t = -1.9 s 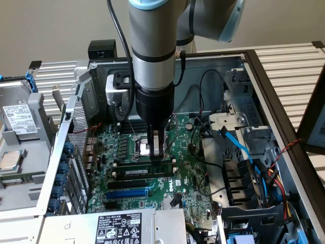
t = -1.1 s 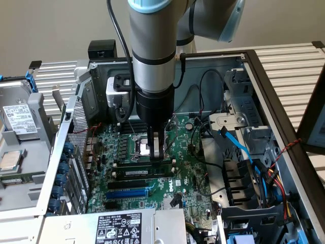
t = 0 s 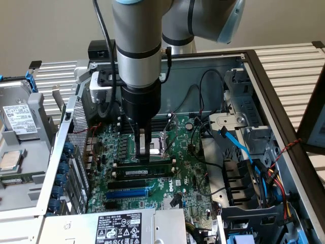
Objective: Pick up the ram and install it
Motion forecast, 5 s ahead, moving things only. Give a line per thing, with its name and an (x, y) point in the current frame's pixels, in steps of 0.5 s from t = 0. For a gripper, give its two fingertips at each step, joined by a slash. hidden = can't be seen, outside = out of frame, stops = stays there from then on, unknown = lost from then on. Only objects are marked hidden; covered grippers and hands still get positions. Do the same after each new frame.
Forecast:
black robot gripper: (144, 165)/(144, 163) (137, 167)/(137, 166) (136, 169)/(136, 167) (136, 170)/(136, 168) (137, 169)/(137, 168) (141, 163)/(141, 161) (145, 159)/(145, 158) (149, 157)/(149, 155) stops

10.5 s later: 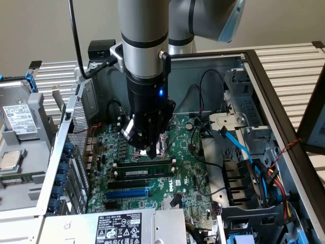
black robot gripper: (151, 159)/(153, 157) (151, 159)/(153, 157) (151, 159)/(154, 158) (151, 159)/(154, 158) (151, 159)/(154, 158) (151, 159)/(154, 158) (151, 160)/(154, 159) (151, 160)/(154, 159) (151, 161)/(155, 161) (152, 163)/(155, 163) (152, 165)/(155, 165)

